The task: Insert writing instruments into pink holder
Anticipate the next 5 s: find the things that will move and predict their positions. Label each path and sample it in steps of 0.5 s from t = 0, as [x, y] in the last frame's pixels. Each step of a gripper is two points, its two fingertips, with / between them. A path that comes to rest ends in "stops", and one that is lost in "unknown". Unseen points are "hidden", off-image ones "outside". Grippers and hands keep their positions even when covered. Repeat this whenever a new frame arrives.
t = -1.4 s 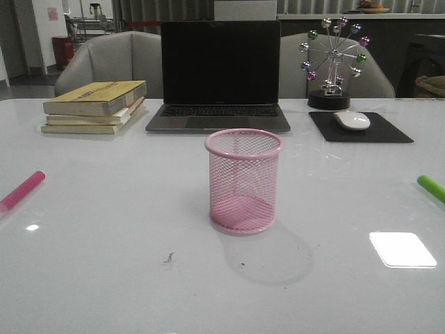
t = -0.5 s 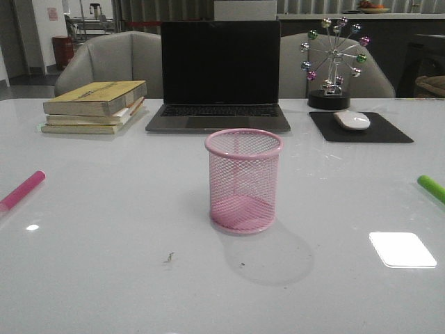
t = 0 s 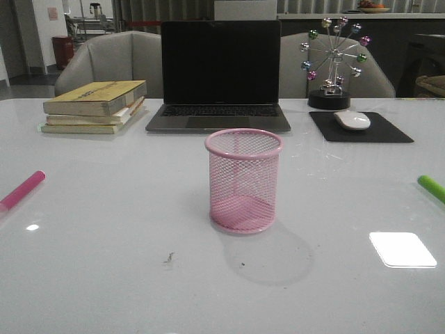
green marker pen: [441, 195] [441, 195] [441, 195] [441, 195] [441, 195] [441, 194] [442, 182] [443, 170] [388, 102] [269, 64] [241, 142]
robot's right gripper: outside outside outside outside outside [435, 176]/outside [422, 186]/outside [430, 177]/outside [374, 64]/[396, 64] outside [224, 98]/[249, 95]

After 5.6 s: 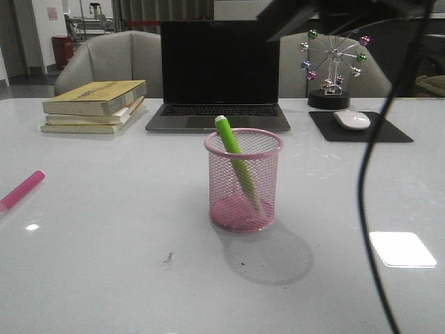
pink marker pen: [16, 196] [16, 196] [16, 196] [15, 196] [9, 199] [15, 162] [144, 36] [253, 96] [254, 157] [254, 170] [254, 170]
robot's left gripper: outside outside outside/[15, 155] [6, 177]/[45, 178] [14, 185]/[37, 186] [33, 145]/[47, 146] outside [257, 72]/[273, 74] [227, 32]/[260, 33] outside outside
robot's right gripper: [287, 31]/[333, 28] [396, 64]/[438, 56] [406, 79]/outside [407, 79]/outside [407, 80]/outside [407, 80]/outside [407, 80]/outside [407, 80]/outside [407, 80]/outside [407, 80]/outside [416, 76]/outside

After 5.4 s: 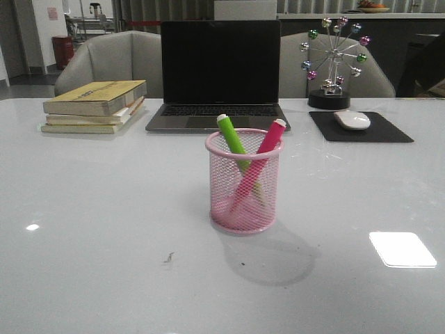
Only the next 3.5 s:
robot's right gripper: [425, 73]/[438, 69] [425, 73]/[438, 69] [425, 73]/[438, 69] [426, 75]/[438, 70] [426, 75]/[438, 70] outside outside outside

